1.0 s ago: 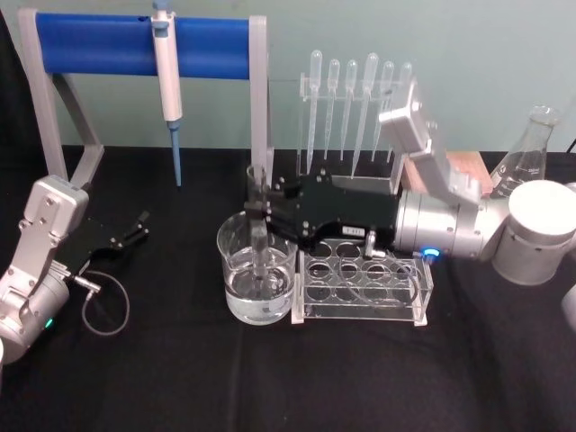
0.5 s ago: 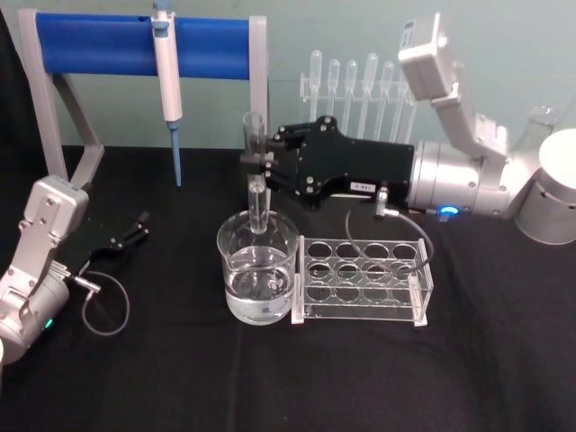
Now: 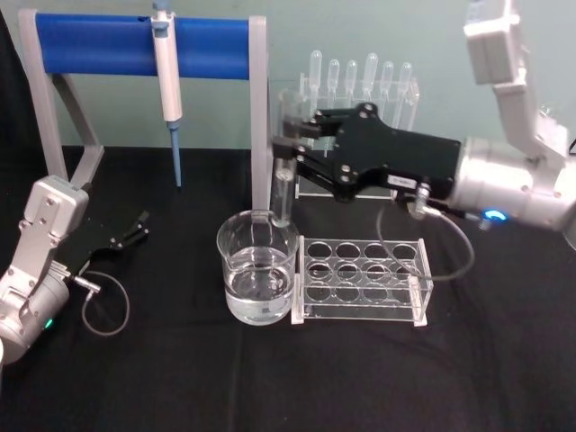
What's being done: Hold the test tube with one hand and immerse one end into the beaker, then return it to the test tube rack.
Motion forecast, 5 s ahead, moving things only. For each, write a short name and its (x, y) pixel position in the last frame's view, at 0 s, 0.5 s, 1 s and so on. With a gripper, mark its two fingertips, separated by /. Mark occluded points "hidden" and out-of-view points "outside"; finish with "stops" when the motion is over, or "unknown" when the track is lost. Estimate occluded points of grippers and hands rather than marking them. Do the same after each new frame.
glass test tube: (286, 158) (328, 185) (356, 201) (362, 210) (363, 217) (357, 220) (354, 230) (352, 241) (353, 247) (353, 252) (346, 256)
robot's right gripper: (277, 149)/(284, 133) (320, 174)/(328, 159) (349, 191)/(357, 178) (359, 202)/(368, 190) (359, 206)/(368, 195) (352, 208)/(361, 196) (348, 219)/(357, 208) (347, 230)/(355, 219) (348, 236)/(356, 225) (347, 242)/(355, 232) (342, 246)/(357, 227)

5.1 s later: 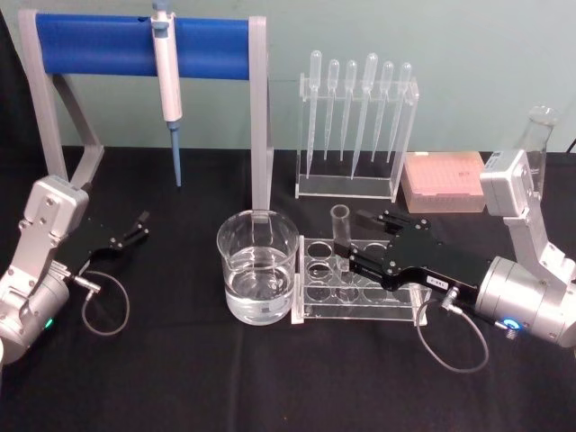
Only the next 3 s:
robot's right gripper: (340, 249)/(358, 225) (325, 233)/(360, 186) (390, 198)/(443, 169) (417, 207)/(476, 189) (409, 210)/(466, 190) stops

